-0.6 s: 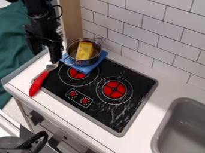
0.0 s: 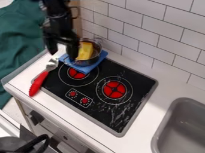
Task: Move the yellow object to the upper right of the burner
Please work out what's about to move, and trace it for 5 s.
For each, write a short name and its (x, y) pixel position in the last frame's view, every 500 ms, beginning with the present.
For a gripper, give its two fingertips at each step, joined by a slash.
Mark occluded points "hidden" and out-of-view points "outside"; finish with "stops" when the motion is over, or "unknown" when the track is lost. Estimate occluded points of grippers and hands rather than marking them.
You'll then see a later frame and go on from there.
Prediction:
yellow cheese wedge: (85, 52) (85, 52) (85, 52) (83, 52) (81, 53) (86, 45) (104, 56) (120, 74) (129, 81) (133, 82) (135, 82)
black robot gripper: (53, 54)/(73, 59) (62, 52)/(81, 56) (71, 50)/(90, 52) (71, 54)/(90, 56) (72, 57)/(89, 58) (77, 47)/(94, 50) (95, 56)/(112, 62) (111, 73)/(128, 81) (119, 78)/(136, 88) (118, 76)/(137, 88) (118, 74)/(138, 87)

